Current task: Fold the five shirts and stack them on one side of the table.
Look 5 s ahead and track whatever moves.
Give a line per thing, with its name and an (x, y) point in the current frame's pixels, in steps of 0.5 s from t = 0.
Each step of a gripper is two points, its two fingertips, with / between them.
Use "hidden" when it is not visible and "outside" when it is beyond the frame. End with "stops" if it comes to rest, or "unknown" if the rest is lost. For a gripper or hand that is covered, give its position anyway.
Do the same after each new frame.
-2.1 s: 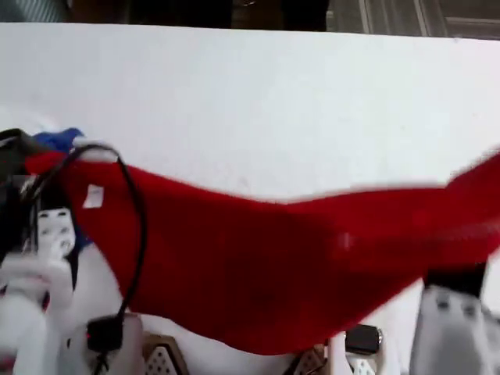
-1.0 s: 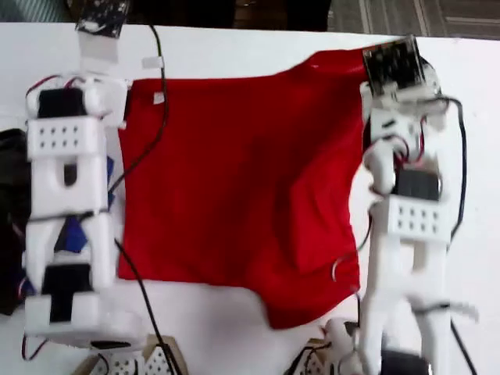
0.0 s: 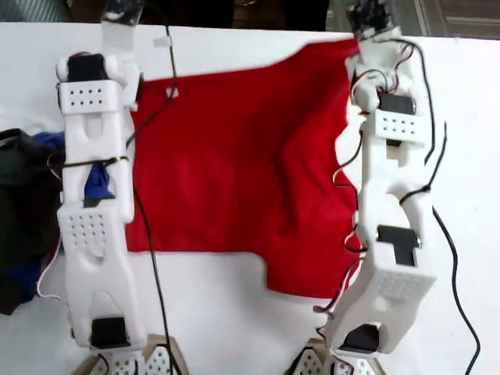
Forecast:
red shirt: (250, 168) (252, 179) (253, 189) (255, 200) (254, 205) (253, 211) stops
left gripper: (132, 98)/(137, 98) (128, 126)/(132, 127) (123, 153)/(128, 155) (119, 181)/(123, 183) (122, 206)/(134, 210) (126, 231)/(145, 236) (135, 227)/(157, 233) (152, 181)/(170, 184) (151, 180)/(167, 184) (155, 177)/(160, 180) (138, 175)/(149, 178)
right gripper: (353, 75)/(358, 75) (352, 108)/(356, 107) (350, 140)/(355, 140) (348, 173)/(353, 172) (350, 209)/(350, 206) (351, 246)/(348, 239) (349, 244)/(342, 236) (342, 184)/(333, 177) (331, 175)/(320, 166) (343, 164)/(338, 160) (361, 165)/(351, 156)

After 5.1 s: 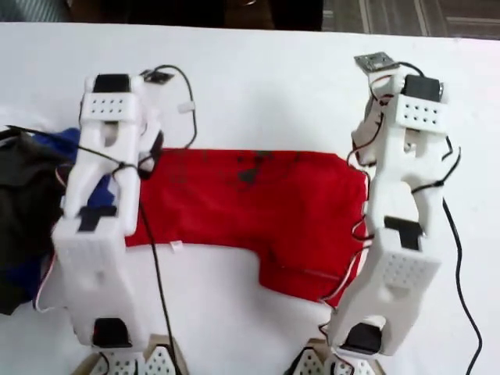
red shirt: (253, 210) (253, 210) (253, 210) (253, 210) (252, 210) (252, 209) (251, 209) (250, 206) (247, 201) (244, 196) (243, 194)
left gripper: (134, 175)/(147, 178) (136, 217)/(148, 221) (139, 226)/(152, 231) stops
right gripper: (364, 166)/(354, 155) (341, 222)/(333, 210) (309, 268)/(300, 256) (301, 284)/(293, 271) (299, 289)/(292, 278) (297, 294)/(292, 286) (294, 298)/(291, 293) (294, 280)/(291, 275) (298, 242)/(294, 237) (302, 204)/(298, 200) (305, 177)/(301, 172)

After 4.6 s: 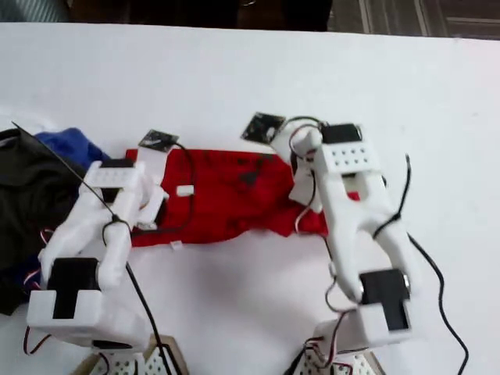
left gripper: (140, 227)/(152, 231) (140, 227)/(152, 231) (140, 227)/(152, 231) (140, 227)/(152, 231) (140, 227)/(152, 231) (140, 227)/(152, 231) (140, 227)/(152, 231) (140, 227)/(152, 231) (140, 227)/(152, 231) (140, 227)/(152, 231) (130, 219)/(145, 223)
right gripper: (302, 197)/(298, 192) (305, 172)/(302, 167) (326, 169)/(318, 157) (319, 211)/(312, 197) (296, 204)/(290, 192) (293, 192)/(286, 181) (288, 193)/(281, 183) (278, 189)/(271, 179) (324, 200)/(318, 189) (341, 217)/(335, 205) (351, 222)/(347, 209)

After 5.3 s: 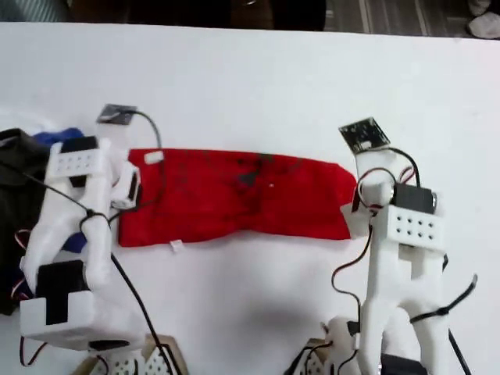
red shirt: (243, 196) (243, 196) (243, 196) (243, 196) (243, 196) (247, 195) (251, 195) (269, 196) (287, 197) (292, 196) (298, 196)
left gripper: (116, 208)/(135, 210) (118, 218)/(143, 220) (120, 221)/(146, 223) (120, 219)/(146, 222) (121, 216)/(146, 219) (136, 208)/(152, 211) (151, 200)/(158, 202) (204, 191)/(209, 194) (259, 185)/(264, 189) (280, 190)/(285, 194) (301, 195)/(306, 199)
right gripper: (355, 228)/(352, 215) (355, 229)/(352, 216) (355, 230)/(352, 216) (355, 230)/(352, 216) (354, 230)/(351, 217) (349, 230)/(345, 218) (343, 230)/(339, 219) (378, 258)/(377, 246) (413, 286)/(415, 275) stops

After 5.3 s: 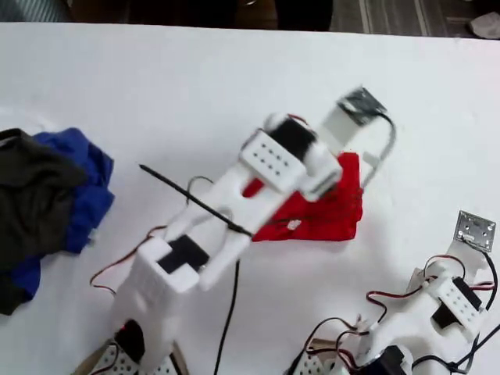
left gripper: (314, 198)/(319, 202) (311, 215)/(320, 222) (272, 193)/(284, 199) (204, 160)/(219, 165) (121, 176)/(139, 179) (110, 216)/(129, 218) (115, 229)/(133, 231) stops
right gripper: (414, 290)/(416, 279) (414, 290)/(416, 279) (411, 283)/(413, 271) (398, 259)/(400, 246) (348, 239)/(345, 226) (333, 243)/(328, 231) (337, 233)/(332, 221) (337, 221)/(332, 207) (337, 208)/(332, 193) (333, 203)/(327, 180) (332, 201)/(327, 190)

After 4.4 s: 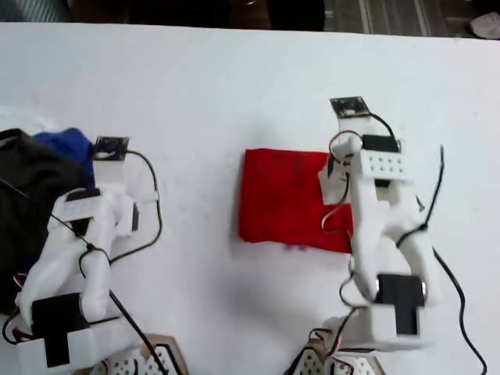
red shirt: (302, 198) (302, 198) (313, 195) (350, 176) (387, 158) (409, 147) stops
dark olive shirt: (30, 206) (30, 206) (30, 206) (30, 206) (30, 206) (30, 206) (30, 206) (30, 206) (30, 206) (28, 206) (64, 194)
left gripper: (119, 230)/(134, 230) (119, 230)/(134, 230) (119, 230)/(134, 230) (119, 230)/(134, 230) (119, 230)/(134, 230) (119, 229)/(133, 229) (118, 229)/(133, 229) (80, 202)/(98, 200) (43, 184)/(61, 181) (46, 175)/(52, 173) (144, 141)/(149, 142)
right gripper: (334, 203)/(327, 177) (330, 204)/(324, 191) (342, 191)/(338, 182) (378, 179)/(377, 167) (414, 167)/(416, 153) (439, 148)/(443, 132) (448, 118)/(451, 103) (408, 141)/(410, 125) (345, 207)/(341, 190) (344, 213)/(340, 195) (356, 216)/(353, 199)

